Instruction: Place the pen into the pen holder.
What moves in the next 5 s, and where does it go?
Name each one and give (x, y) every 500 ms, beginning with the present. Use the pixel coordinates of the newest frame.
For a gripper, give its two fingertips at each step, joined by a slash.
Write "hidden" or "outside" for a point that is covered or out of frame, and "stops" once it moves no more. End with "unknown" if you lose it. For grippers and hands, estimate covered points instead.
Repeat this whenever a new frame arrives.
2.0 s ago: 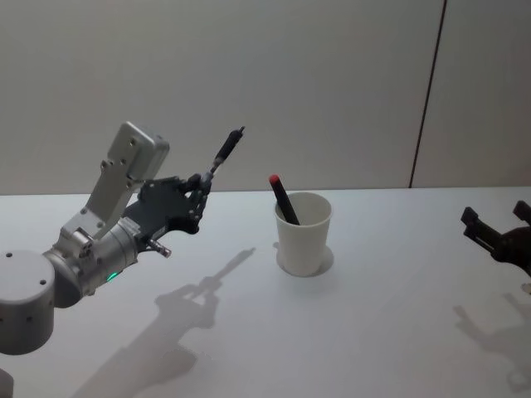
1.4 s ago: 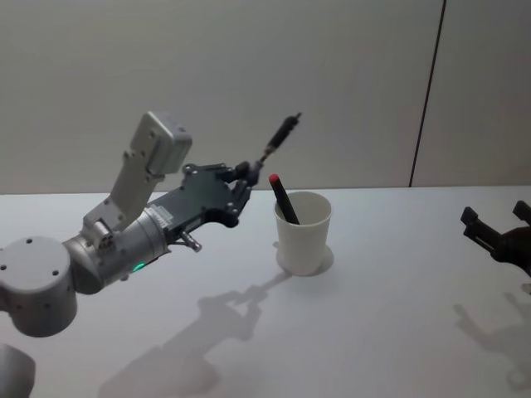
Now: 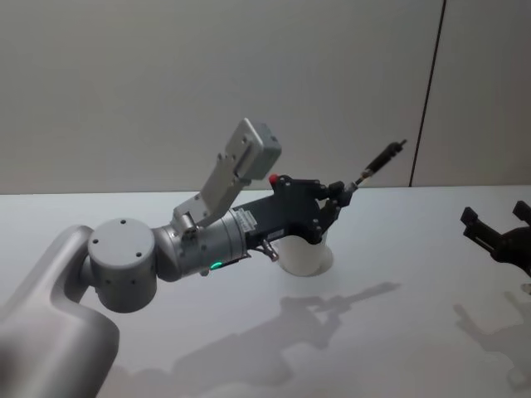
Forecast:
black pen: (362, 178) (378, 183) (385, 184) stops
robot's left gripper: (339, 190)/(344, 196) (353, 196)/(359, 202) (358, 198)/(363, 204) stops
robot's right gripper: (466, 215)/(518, 207) (466, 215)/(518, 207) (466, 215)/(517, 207) (473, 206)/(523, 199) (484, 202)/(527, 196) (486, 202)/(518, 198) (468, 197)/(490, 197) (442, 190)/(460, 191) (421, 180)/(436, 183) (407, 171)/(423, 176) (395, 167)/(412, 174)

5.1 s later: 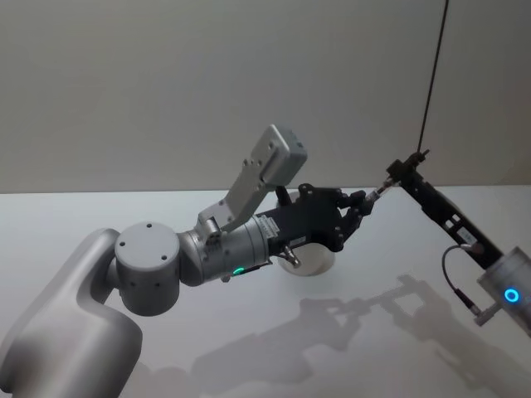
black pen: (387, 185) (386, 185) (385, 185) (386, 184) (386, 184) (388, 183) (390, 182) (388, 183) (392, 178) (400, 165) (399, 156)
robot's left gripper: (359, 199)/(365, 205) (359, 199)/(365, 205) (359, 199)/(364, 205) (359, 198)/(365, 205) (360, 198)/(365, 204) (359, 198)/(365, 205) (356, 193)/(370, 211) (349, 183)/(379, 220) stops
robot's right gripper: (391, 166)/(408, 173) (376, 166)/(393, 173) (373, 167)/(382, 170) (382, 166)/(385, 167) (388, 161)/(390, 162) (389, 159)/(392, 160) (389, 158)/(391, 159) (388, 158)/(391, 159) (396, 152)/(399, 152) (403, 139)/(407, 139) (399, 130)/(403, 130)

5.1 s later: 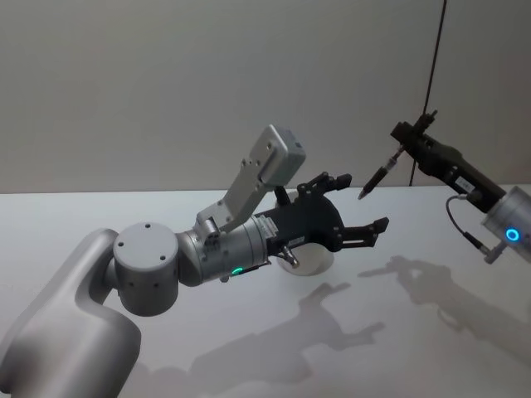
black pen: (398, 154) (387, 151) (376, 149) (365, 148) (353, 153) (335, 181) hidden hidden hidden hidden hidden
robot's right gripper: (397, 129)/(401, 129) (387, 128)/(390, 127) (372, 126)/(375, 125) (358, 125)/(361, 124) (347, 130)/(350, 129) (335, 136)/(339, 135) (322, 141)/(334, 136) (325, 138)/(348, 130) (347, 130)/(370, 122) (375, 129)/(400, 121) (409, 140)/(438, 132)

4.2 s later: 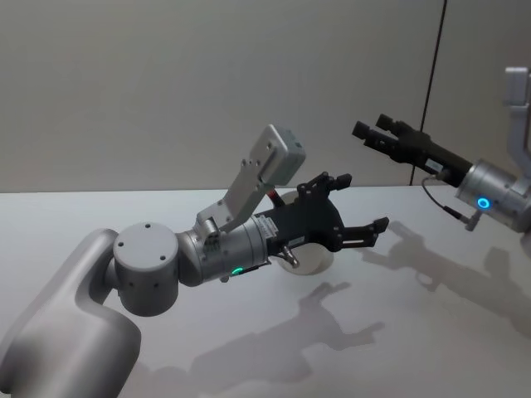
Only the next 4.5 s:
robot's left gripper: (347, 181)/(381, 223) (347, 181)/(381, 223) (347, 181)/(381, 223) (347, 181)/(381, 223) (347, 181)/(381, 223) (338, 181)/(374, 222) (306, 180)/(347, 218) (271, 183)/(316, 216) (237, 188)/(287, 217) (218, 191)/(271, 218)
robot's right gripper: (357, 129)/(380, 120) (389, 132)/(415, 124) (423, 147)/(454, 139) (454, 167)/(489, 161) (476, 179)/(515, 174) (468, 189)/(509, 182) (433, 217)/(482, 205) (410, 235)/(464, 218) stops

